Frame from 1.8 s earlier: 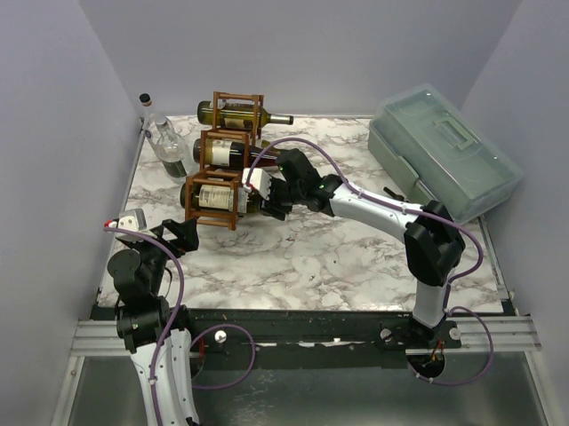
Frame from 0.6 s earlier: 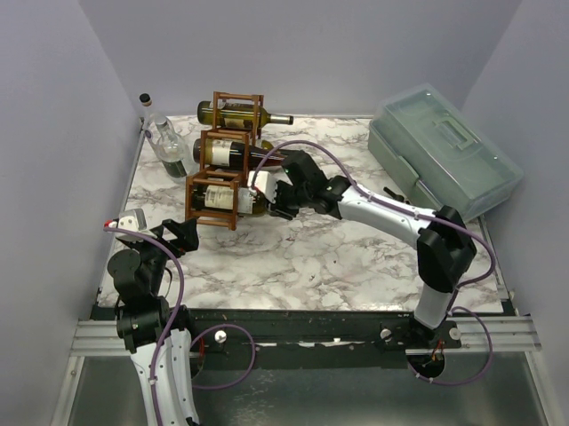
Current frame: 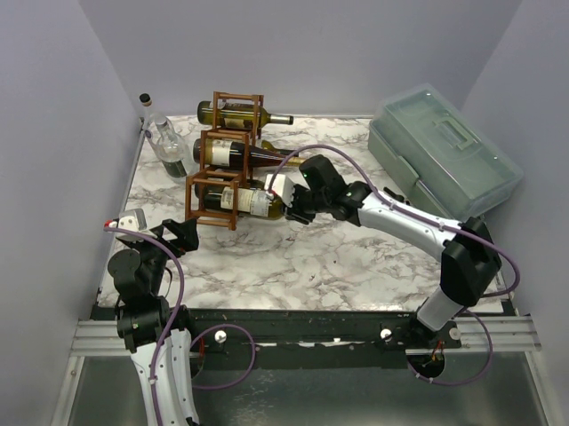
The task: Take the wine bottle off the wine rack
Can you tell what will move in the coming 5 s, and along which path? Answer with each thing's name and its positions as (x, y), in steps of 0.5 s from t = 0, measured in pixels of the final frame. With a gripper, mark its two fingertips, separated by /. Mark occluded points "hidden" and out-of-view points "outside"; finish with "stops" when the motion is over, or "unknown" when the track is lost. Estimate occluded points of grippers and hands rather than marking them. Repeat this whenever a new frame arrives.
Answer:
green wine bottle with white label: (253, 203) (264, 205) (275, 207) (287, 220) (295, 243) (305, 253) (314, 262) (317, 265) stops
robot's left gripper: (163, 224)/(194, 218) (163, 224)/(194, 218) (165, 223)/(196, 217) (176, 218)/(206, 218) (189, 219)/(217, 222) (218, 225)/(240, 238) (250, 235)/(269, 255) (282, 237)/(298, 269) (312, 247)/(321, 283) (317, 250)/(327, 284) (317, 249)/(327, 283)
robot's right gripper: (286, 216)/(287, 207) (297, 220)/(299, 210) (311, 224)/(313, 215) (324, 238)/(325, 228) (335, 251)/(335, 240) (348, 259)/(347, 249) (355, 262)/(353, 251) stops

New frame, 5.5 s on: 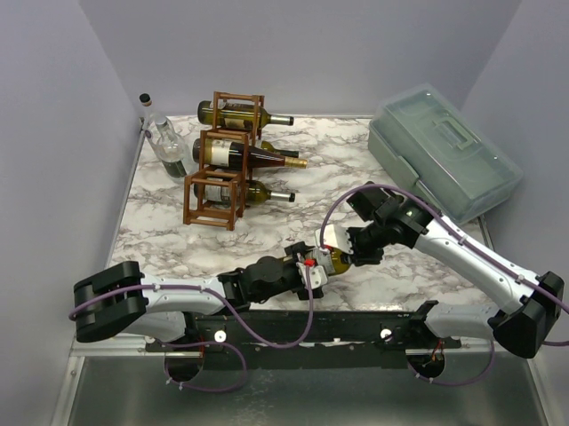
green wine bottle with white label: (317, 264) (316, 264) (316, 262) (316, 260) (316, 256) (317, 249) (316, 248) (316, 247) (317, 247) (320, 246) (327, 239)
robot's left gripper: (315, 248)/(326, 278) (315, 248)/(325, 275) (309, 249)/(320, 275) (307, 248)/(321, 272) (305, 246)/(321, 269) (304, 242)/(323, 263) (305, 239)/(324, 259) (306, 240)/(326, 258) (307, 240)/(327, 258) (309, 241)/(329, 259) (317, 235)/(338, 253)
robot's right gripper: (355, 263)/(353, 253) (355, 263)/(353, 253) (346, 267)/(342, 239) (341, 254)/(340, 222) (345, 226)/(350, 198) (344, 208)/(350, 197) (341, 204)/(346, 202) (341, 204)/(344, 203) (342, 204)/(344, 202) (343, 204)/(346, 202) (347, 194)/(350, 191)

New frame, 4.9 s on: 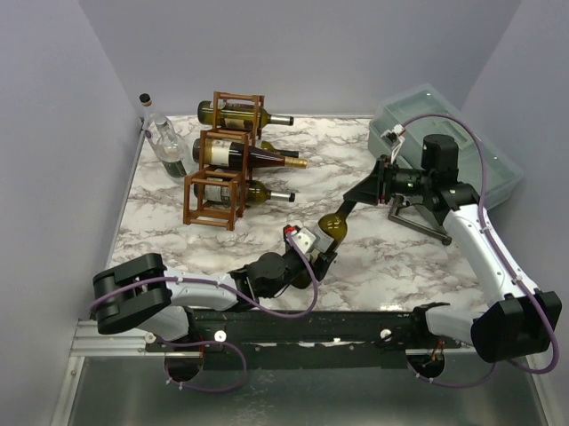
green wine bottle with white label: (325, 241) (335, 234) (343, 223) (349, 215) (340, 218) stops
robot's left gripper: (316, 235)/(337, 253) (320, 235)/(344, 257) (324, 233)/(346, 256) (315, 221)/(336, 239) (324, 210)/(347, 231) (323, 212)/(346, 234) (323, 212)/(346, 234) (325, 208)/(348, 228) (328, 191)/(356, 209) (335, 189)/(359, 202) (340, 189)/(356, 197)
robot's right gripper: (346, 194)/(349, 191) (350, 187)/(354, 184) (355, 176)/(360, 172) (357, 171)/(362, 166) (335, 182)/(340, 175) (335, 189)/(346, 174) (335, 176)/(350, 157) (354, 150)/(377, 137) (370, 168)/(391, 164) (369, 175)/(388, 171) (369, 174)/(388, 171)

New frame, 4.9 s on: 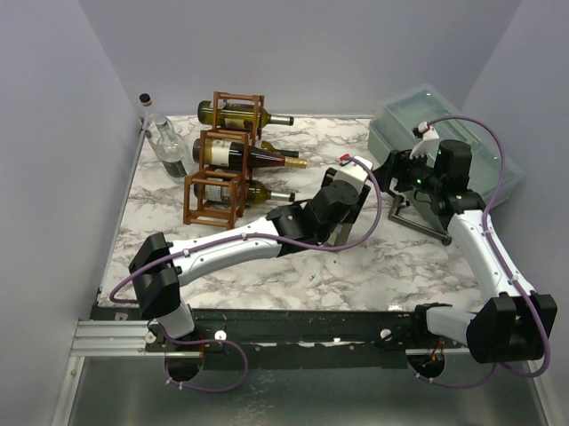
green wine bottle with white label: (342, 220) (341, 221) (327, 226) (301, 236) (259, 239) (238, 241) (230, 245) (210, 250) (190, 245) (173, 234) (160, 217)
robot's left gripper: (339, 189)/(356, 197) (344, 191)/(352, 195) (332, 198)/(341, 203) (302, 209)/(311, 215) (263, 211)/(273, 216) (236, 211)/(247, 213) (222, 216)/(233, 218) (202, 220)/(213, 220) (172, 221)/(183, 218) (153, 215)/(163, 210) (138, 192)/(148, 187)

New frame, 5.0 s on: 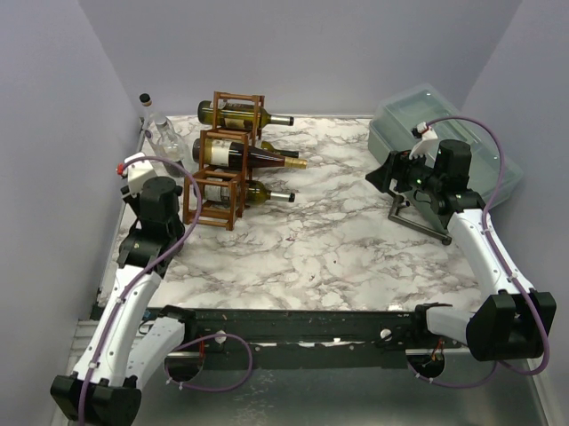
green wine bottle with white label: (160, 217) (149, 187) (140, 175) (133, 160) (134, 155) (138, 155) stops
robot's left gripper: (139, 197)/(149, 192) (123, 160)/(133, 154) (116, 149)/(125, 145) (109, 126)/(119, 123) (112, 118)/(121, 116) (117, 121)/(127, 119) (118, 121)/(128, 120) (118, 122)/(127, 120) (110, 119)/(128, 114) (96, 116)/(129, 105) (102, 139)/(132, 121)
robot's right gripper: (368, 176)/(386, 172) (365, 181)/(383, 174) (365, 183)/(382, 176) (364, 185)/(382, 177) stops

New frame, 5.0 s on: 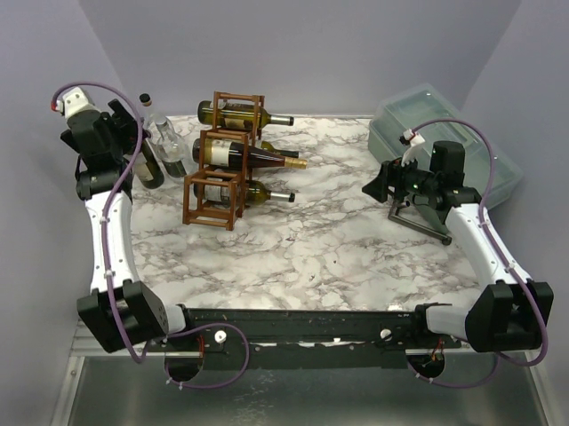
robot's left gripper: (101, 141)/(131, 121) (113, 159)/(140, 135) (151, 174)/(179, 161) (167, 176)/(195, 171) (169, 181)/(197, 179) stops
robot's right gripper: (364, 188)/(381, 180) (363, 188)/(379, 179) (360, 193)/(373, 181) (352, 181)/(362, 162) (313, 140)/(319, 109) (283, 137)/(288, 106) (271, 136)/(275, 108) (270, 133)/(273, 112) (269, 131)/(272, 112) stops

